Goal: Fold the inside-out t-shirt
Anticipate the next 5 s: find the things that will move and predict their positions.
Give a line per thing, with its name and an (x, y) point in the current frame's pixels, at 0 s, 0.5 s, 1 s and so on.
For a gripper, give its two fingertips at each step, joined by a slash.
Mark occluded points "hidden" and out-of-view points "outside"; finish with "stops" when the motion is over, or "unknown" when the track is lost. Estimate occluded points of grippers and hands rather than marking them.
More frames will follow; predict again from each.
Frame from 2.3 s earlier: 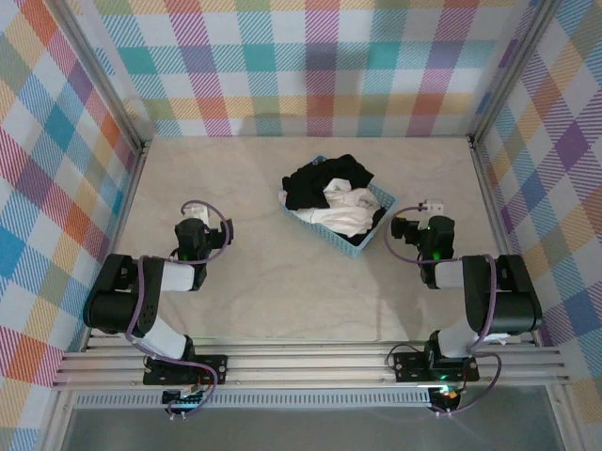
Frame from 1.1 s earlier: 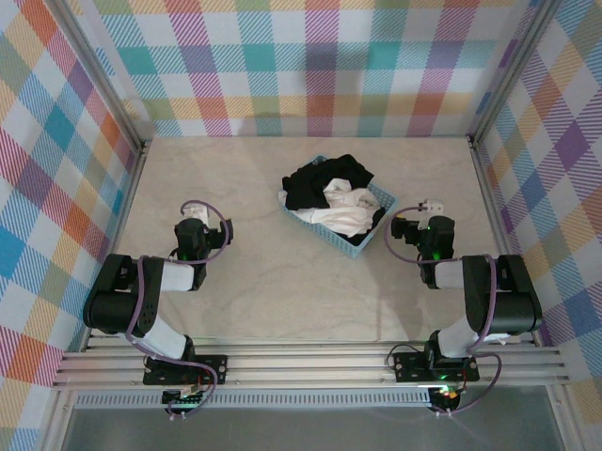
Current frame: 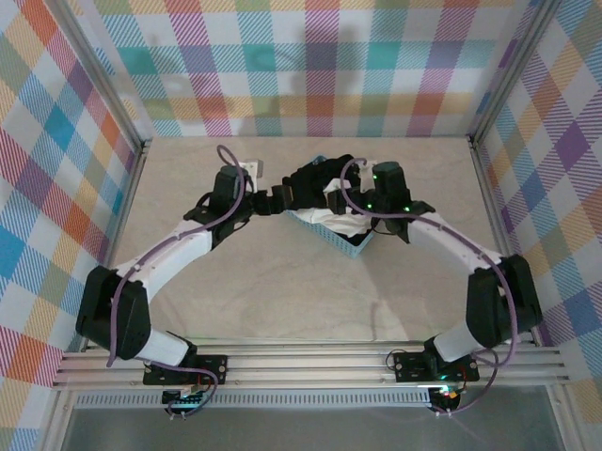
black t-shirt: (329, 186) (329, 186) (325, 182) (346, 138) (363, 137) (414, 131) (446, 163) (413, 172) (390, 188) (388, 191) (386, 192)
blue plastic basket: (339, 207) (339, 207) (339, 207) (339, 207) (339, 206) (338, 205) (335, 203) (283, 191) (245, 185) (245, 185) (206, 189)
white garment: (336, 209) (336, 209) (336, 209) (342, 206) (355, 232) (358, 238) (355, 230) (296, 217) (249, 200) (248, 200) (214, 212)
robot's left gripper: (257, 193)/(285, 192) (233, 213)/(265, 210) (228, 215)/(261, 212) (257, 216)/(286, 217) (289, 216)/(317, 222) (320, 223)/(346, 237) (324, 217)/(349, 230) (252, 198)/(279, 206) (269, 192)/(297, 198) (274, 192)/(297, 202) (201, 217)/(230, 219)
robot's right gripper: (332, 196)/(361, 190) (302, 183)/(331, 173) (308, 160)/(312, 159) (345, 81)/(347, 80) (383, 38)/(385, 37) (469, 5)/(471, 5) (506, 18)/(509, 18) (443, 83)/(445, 82) (398, 119)/(399, 119) (390, 126)/(391, 125) (386, 126)/(387, 126)

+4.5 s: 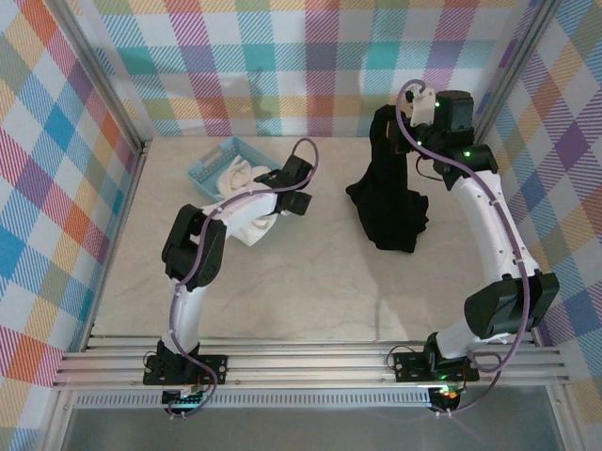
black t-shirt: (388, 191) (386, 192) (384, 194) (382, 195) (380, 197) (378, 197) (343, 171) (322, 195) (318, 223) stops
blue plastic basket: (245, 185) (206, 189) (167, 193) (163, 184) (158, 174) (153, 167) stops
white garment: (248, 200) (214, 212) (179, 224) (164, 208) (149, 192) (137, 179) stops
robot's left gripper: (275, 192)/(298, 201) (202, 218)/(231, 219) (193, 202)/(222, 193) (196, 173)/(216, 165) (197, 176)/(203, 176) (175, 169)/(182, 172) (173, 153)/(195, 147) (191, 174)/(213, 165) (247, 234)/(269, 234) (272, 279)/(291, 286) (276, 293)/(285, 296)
robot's right gripper: (390, 125)/(391, 125) (386, 126)/(387, 126) (380, 135)/(381, 135) (378, 139)/(379, 139) (371, 142)/(372, 142) (359, 146)/(360, 146) (307, 113)/(308, 112) (359, 73)/(360, 73) (341, 186)/(363, 176) (346, 266)/(364, 261) (338, 276)/(350, 275)

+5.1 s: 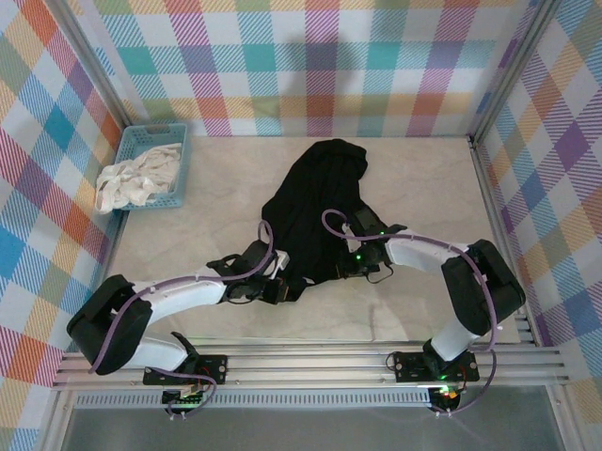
black t-shirt: (317, 223) (303, 190) (307, 193) (311, 183) (305, 176) (302, 179) (302, 198) (302, 216) (302, 220) (304, 218) (316, 214)
robot's left gripper: (281, 292)/(284, 292) (258, 164)/(259, 164) (228, 102)/(229, 103) (240, 69)/(241, 69) (213, 96)/(214, 96) (214, 79)/(215, 79) (237, 80)/(247, 81) (231, 161)/(253, 160) (216, 236)/(238, 231) (233, 244)/(235, 244) (258, 262)/(269, 261)
robot's right gripper: (341, 272)/(345, 272) (367, 144)/(368, 144) (402, 102)/(403, 101) (388, 72)/(389, 72) (422, 93)/(424, 92) (419, 89)/(421, 88) (362, 64)/(363, 63) (350, 136)/(367, 129) (347, 273)/(366, 271) (350, 274)/(351, 274) (388, 216)/(389, 216)

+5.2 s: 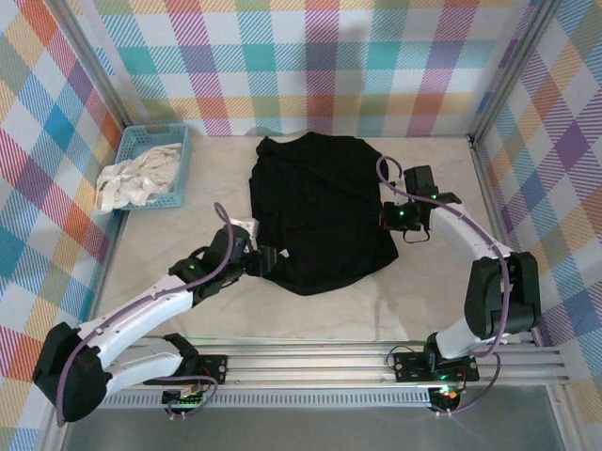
robot's left gripper: (252, 251)/(270, 253) (278, 216)/(298, 221) (301, 187)/(311, 189) (250, 168)/(250, 168) (198, 167)/(215, 166) (332, 246)/(341, 260) (332, 260)/(336, 273) (334, 260)/(334, 260) (328, 250)/(334, 261) (330, 260)/(333, 267) (332, 259)/(332, 259)
robot's right gripper: (383, 221)/(384, 221) (391, 226)/(393, 226) (389, 227)/(390, 227) (392, 224)/(392, 224) (393, 229)/(393, 229) (395, 225)/(396, 225) (396, 222)/(396, 222) (396, 222)/(396, 222) (393, 220)/(402, 223) stops

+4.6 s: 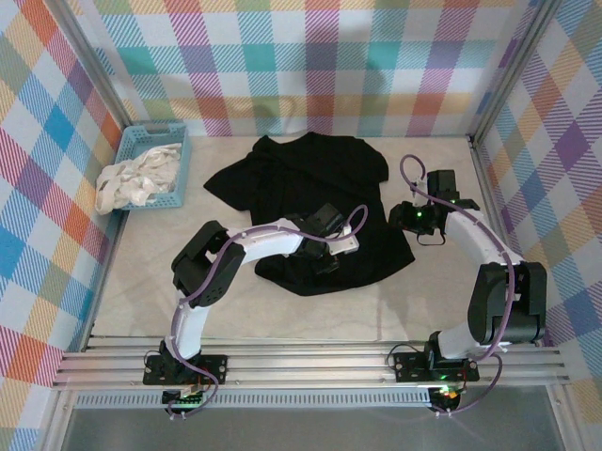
robot's left gripper: (330, 261)/(332, 265) (331, 254)/(331, 255) (330, 243)/(330, 243) (325, 240)/(325, 240) (324, 241)/(324, 241) (322, 242)/(331, 254) (327, 235)/(327, 235) (322, 207)/(322, 207) (323, 208)/(323, 208) (338, 225)/(338, 225) (357, 231)/(357, 231)
robot's right gripper: (392, 219)/(402, 222) (389, 225)/(399, 228) (357, 263)/(368, 265) (337, 242)/(351, 247) (340, 236)/(342, 238) (341, 231)/(342, 231) (340, 248)/(356, 246) (315, 254)/(323, 246) (316, 228)/(324, 222) (317, 225)/(325, 220) (315, 209)/(326, 204)

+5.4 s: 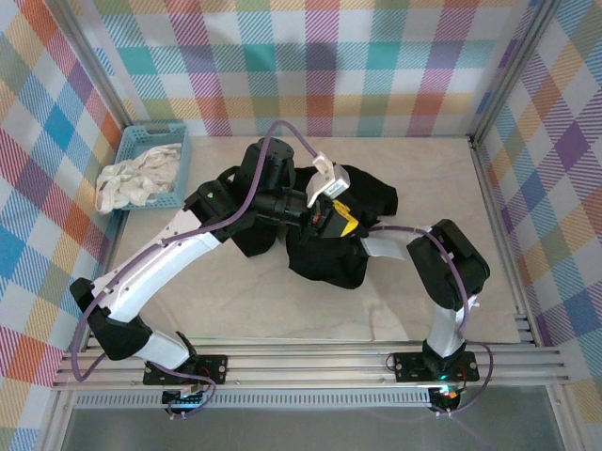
black t-shirt: (316, 219) (314, 222) (309, 216) (301, 208) (304, 206) (305, 206) (298, 208) (298, 209) (310, 208) (319, 207) (315, 202)
robot's left gripper: (356, 225)/(356, 225) (356, 225)/(356, 225) (352, 205)/(352, 205) (340, 182)/(340, 183) (251, 124)/(251, 124) (249, 154)/(249, 153) (263, 164)/(263, 164) (230, 193)/(235, 190) (271, 196)/(289, 193) (278, 180)/(278, 180) (249, 198)/(263, 194)
robot's right gripper: (310, 217)/(326, 209) (305, 212)/(319, 196) (316, 212)/(331, 193) (317, 210)/(328, 196) (332, 225)/(333, 225) (321, 209)/(321, 208) (298, 189)/(298, 189) (329, 159)/(330, 158) (326, 164)/(326, 164) (340, 147)/(340, 147) (340, 142)/(341, 142)

